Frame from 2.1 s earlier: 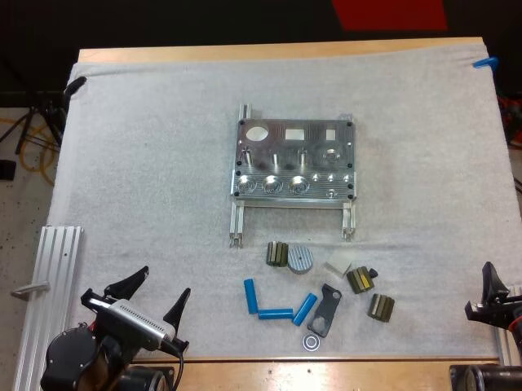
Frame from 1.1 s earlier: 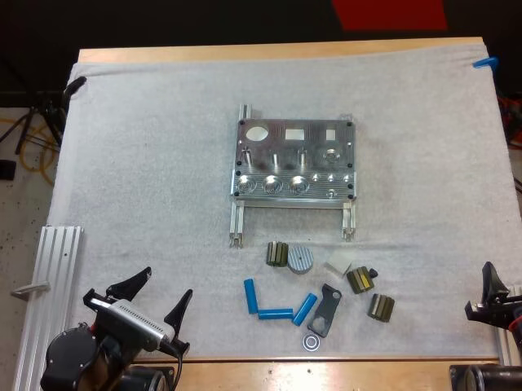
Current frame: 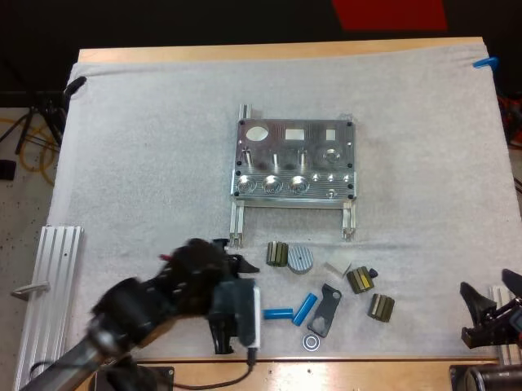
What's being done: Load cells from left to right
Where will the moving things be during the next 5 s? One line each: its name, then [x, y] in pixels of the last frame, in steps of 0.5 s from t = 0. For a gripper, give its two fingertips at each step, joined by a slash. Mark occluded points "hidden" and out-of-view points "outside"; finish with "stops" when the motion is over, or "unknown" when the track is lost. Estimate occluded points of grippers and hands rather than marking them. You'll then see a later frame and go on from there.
blue cylindrical battery cell: [276, 314] [276, 314] [276, 314] [278, 301] [281, 284] [285, 276] [289, 273] [293, 269] stops
robot's left gripper: [238, 298]/[269, 287] [255, 306]/[290, 301] [257, 310]/[283, 307] [262, 303]/[274, 301] [267, 284]/[279, 282] [262, 277]/[273, 274] [278, 271]/[288, 268] [277, 271]/[288, 268] [277, 272]/[287, 269] [277, 272]/[287, 269] [274, 268]/[288, 263]
robot's right gripper: [492, 295]/[486, 267] [465, 297]/[449, 271] [463, 293]/[447, 268] [463, 293]/[447, 268] [452, 286]/[439, 257] [401, 267]/[393, 234] [365, 261]/[355, 227] [318, 284]/[300, 254] [302, 277]/[285, 247] [296, 270]/[290, 259] [296, 271]/[290, 260]

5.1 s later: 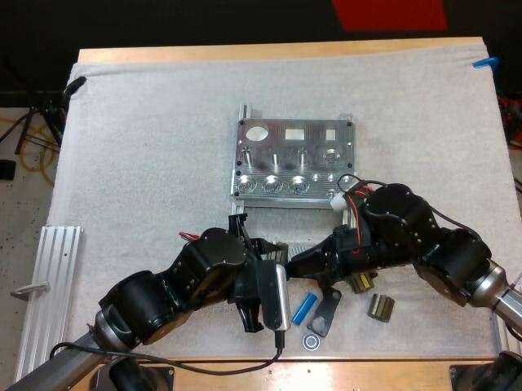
blue cylindrical battery cell: [292, 269] [287, 262] [285, 249] hidden hidden hidden hidden hidden hidden [316, 172] [316, 172]
robot's left gripper: [270, 266]/[290, 259] [245, 267]/[262, 252] [186, 233]/[191, 209] [179, 240]/[181, 213] [198, 252]/[202, 227] stops
robot's right gripper: [296, 271]/[290, 260] [292, 259]/[287, 248] [295, 251]/[288, 239] [300, 198]/[292, 188] [321, 160]/[312, 151] [319, 164]/[310, 156] [319, 170]/[310, 163] [316, 171]/[307, 164] [317, 171]/[309, 164] [314, 167]/[306, 160] [317, 168]/[303, 156]

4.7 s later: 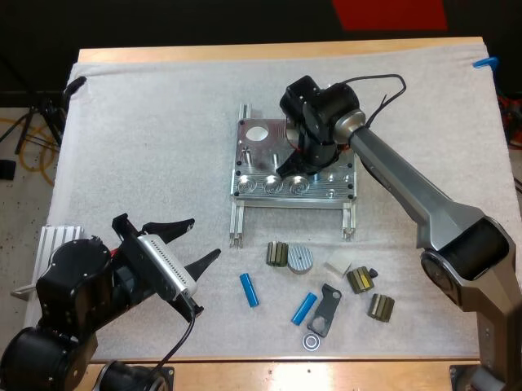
blue cylindrical battery cell: [249, 290] [249, 290] [249, 290] hidden hidden hidden hidden hidden hidden hidden [259, 301]
robot's left gripper: [198, 252]/[202, 227] [198, 252]/[202, 227] [206, 245]/[211, 218] [235, 250]/[247, 222] [250, 289]/[266, 260] [248, 320]/[252, 289] [255, 320]/[259, 292] [258, 306]/[260, 295] [247, 287]/[253, 276] [242, 298]/[249, 290] [241, 313]/[248, 306]
robot's right gripper: [314, 167]/[306, 160] [316, 165]/[294, 146] [331, 131]/[309, 105] [385, 205]/[362, 179] [416, 254]/[398, 226] [417, 254]/[399, 227] [417, 255]/[399, 227] [417, 255]/[399, 227] [417, 255]/[399, 227] [398, 264]/[381, 236] [320, 286]/[299, 259]

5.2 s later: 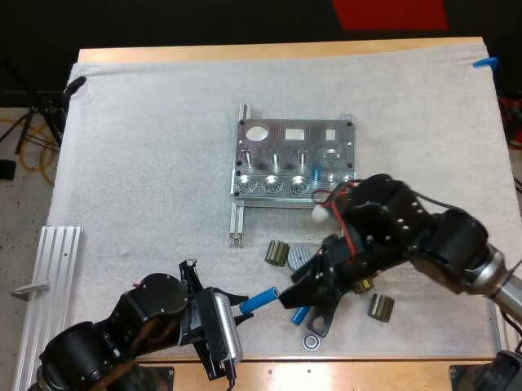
blue cylindrical battery cell: [259, 301] [259, 301] [259, 300] [276, 268] [294, 236] [308, 210] hidden hidden hidden hidden hidden
robot's left gripper: [241, 313]/[248, 306] [241, 313]/[248, 306] [241, 313]/[248, 306] [241, 313]/[248, 306] [224, 311]/[253, 277] [212, 268]/[223, 220] [213, 276]/[224, 227] [210, 281]/[224, 233] stops
robot's right gripper: [303, 299]/[280, 274] [281, 301]/[257, 277] [268, 314]/[243, 292] [258, 308]/[248, 299] [258, 275]/[248, 267] [311, 209]/[302, 199] [328, 173]/[318, 165] [337, 168]/[328, 160] [334, 174]/[325, 168] stops

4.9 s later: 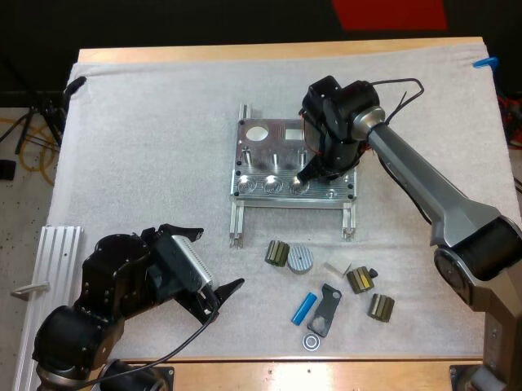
robot's left gripper: [210, 281]/[224, 233] [210, 281]/[224, 233] [210, 281]/[224, 233] [210, 281]/[224, 233] [211, 281]/[224, 233] [211, 281]/[224, 233] [210, 280]/[225, 234] [210, 280]/[225, 234] [221, 285]/[233, 237] [231, 292]/[243, 243] [255, 312]/[278, 263]
robot's right gripper: [333, 175]/[324, 169] [335, 173]/[326, 167] [335, 175]/[326, 168] [334, 174]/[325, 167] [335, 176]/[326, 169] [334, 178]/[325, 171] [337, 183]/[311, 161] [338, 161]/[311, 136] [363, 152]/[335, 120] [380, 236]/[348, 208] [418, 292]/[391, 261]

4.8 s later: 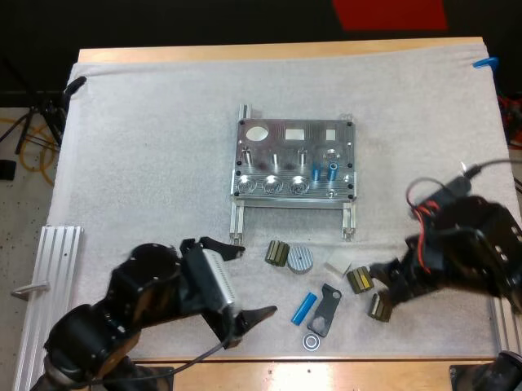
blue cylindrical battery cell: [304, 309] [304, 309] [304, 309] [304, 309] [304, 309] [304, 309] [304, 309] [296, 309] [285, 309] [278, 310] [275, 314]
robot's left gripper: [244, 304]/[262, 257] [271, 318]/[300, 270] [285, 324]/[306, 290] [290, 322]/[304, 299] [291, 328]/[305, 305] [291, 329]/[305, 305] [290, 330]/[303, 307] [290, 323]/[296, 313] [270, 309]/[278, 300] [257, 327]/[265, 319] [258, 328]/[266, 320]
robot's right gripper: [404, 268]/[375, 237] [424, 307]/[399, 276] [424, 307]/[399, 275] [424, 307]/[399, 275] [422, 307]/[397, 275] [418, 310]/[394, 278] [418, 311]/[394, 278] [418, 311]/[394, 278] [410, 301]/[388, 268] [346, 302]/[324, 270] [295, 320]/[268, 289]

